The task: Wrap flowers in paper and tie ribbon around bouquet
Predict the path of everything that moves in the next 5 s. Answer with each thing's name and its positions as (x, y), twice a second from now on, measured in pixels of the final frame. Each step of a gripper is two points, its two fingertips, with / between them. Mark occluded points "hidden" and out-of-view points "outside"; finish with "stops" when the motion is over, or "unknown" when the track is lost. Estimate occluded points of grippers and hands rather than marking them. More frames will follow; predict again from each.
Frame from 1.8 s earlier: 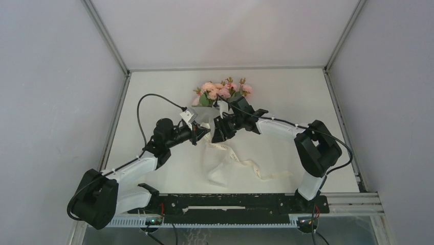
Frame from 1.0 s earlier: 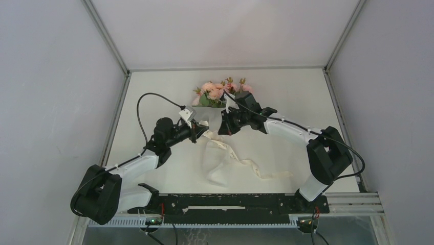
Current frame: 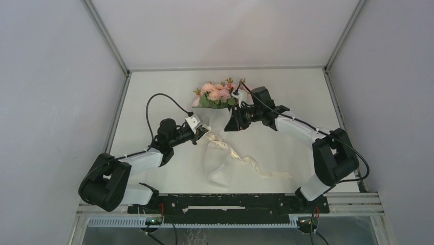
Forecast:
robot's left gripper: (210, 128)/(210, 128) (210, 128)/(210, 128) (209, 128)/(209, 128) (208, 131)/(208, 131) (207, 129)/(207, 129) (205, 128)/(205, 128) (191, 118)/(205, 129) (203, 138)/(206, 145) (211, 141)/(212, 152) (213, 138)/(214, 139) (210, 138)/(211, 144)
robot's right gripper: (224, 130)/(226, 129) (221, 135)/(221, 135) (217, 139)/(217, 139) (211, 137)/(212, 137) (212, 137)/(215, 135) (213, 136)/(213, 136) (215, 136)/(215, 136) (215, 136)/(215, 136) (217, 133)/(217, 133) stops

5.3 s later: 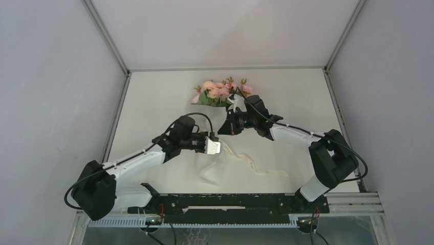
cream ribbon: (241, 158) (242, 157) (241, 155) (240, 153) (238, 152) (238, 152) stops
robot's left gripper: (217, 139)/(217, 146) (214, 140)/(214, 146) (213, 134)/(213, 134) (213, 130)/(213, 130) (214, 133)/(214, 133) (215, 131)/(215, 131) (213, 130)/(213, 130) (211, 129)/(211, 129) stops
robot's right gripper: (219, 132)/(219, 132) (220, 134)/(220, 134) (221, 133)/(221, 133) (220, 134)/(220, 134) (224, 129)/(228, 128) (222, 126)/(222, 126) (216, 133)/(216, 133) stops

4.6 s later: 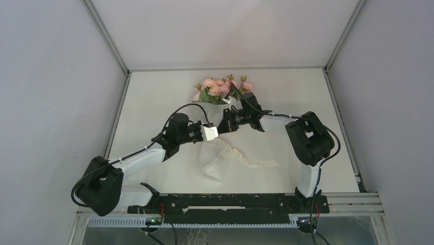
robot's left gripper: (210, 128)/(210, 128) (210, 129)/(210, 129) (210, 128)/(210, 128) (211, 128)/(211, 128) (208, 125)/(209, 130) (210, 124)/(209, 133) (213, 121)/(212, 126) (212, 126)/(212, 126) (211, 126)/(211, 126) (210, 127)/(210, 127) (199, 122)/(197, 138)
robot's right gripper: (215, 133)/(215, 133) (212, 130)/(214, 130) (211, 131)/(213, 130) (211, 132)/(211, 132) (213, 130)/(213, 130) (214, 129)/(214, 129) (215, 129)/(215, 129) (214, 130)/(214, 130) (217, 128)/(217, 128) (223, 123)/(223, 123) (224, 124)/(224, 124)

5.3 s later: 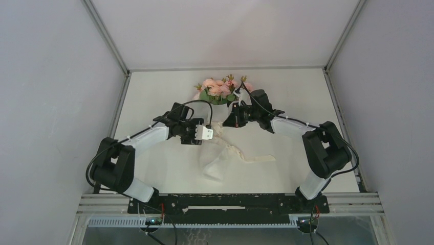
cream ribbon: (231, 146) (231, 146) (228, 145) (226, 143) (224, 142) (224, 141) (222, 140) (221, 137) (224, 137) (232, 142) (226, 141)
robot's left gripper: (197, 128)/(196, 140) (203, 128)/(202, 139) (205, 133)/(205, 133) (203, 122)/(203, 133) (209, 118)/(211, 132) (212, 122)/(213, 129) (210, 122)/(210, 122) (204, 125)/(204, 125) (199, 129)/(199, 129) (196, 132)/(196, 132) (189, 131)/(189, 131)
robot's right gripper: (224, 124)/(224, 124) (224, 123)/(224, 123) (227, 125)/(227, 125) (227, 123)/(227, 123) (227, 123)/(227, 123) (227, 123)/(227, 123) (232, 123)/(232, 123) (238, 126)/(238, 126) (246, 133)/(246, 133) (261, 143)/(261, 143) (260, 142)/(263, 143)

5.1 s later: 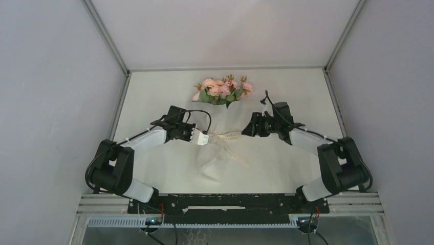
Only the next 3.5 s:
cream ribbon: (224, 141) (223, 141) (222, 142) (222, 142) (223, 143) (227, 145) (230, 147) (223, 145)
robot's left gripper: (190, 131)/(190, 131) (191, 132)/(191, 132) (190, 130)/(190, 130) (190, 128)/(190, 128) (195, 116)/(195, 116) (197, 124)/(197, 124) (196, 133)/(196, 133) (194, 133)/(196, 152)
robot's right gripper: (243, 133)/(250, 133) (230, 135)/(235, 122) (228, 144)/(229, 132) (227, 137)/(227, 136) (228, 144)/(228, 144) (231, 157)/(231, 157) (232, 144)/(232, 144) (249, 127)/(264, 126)

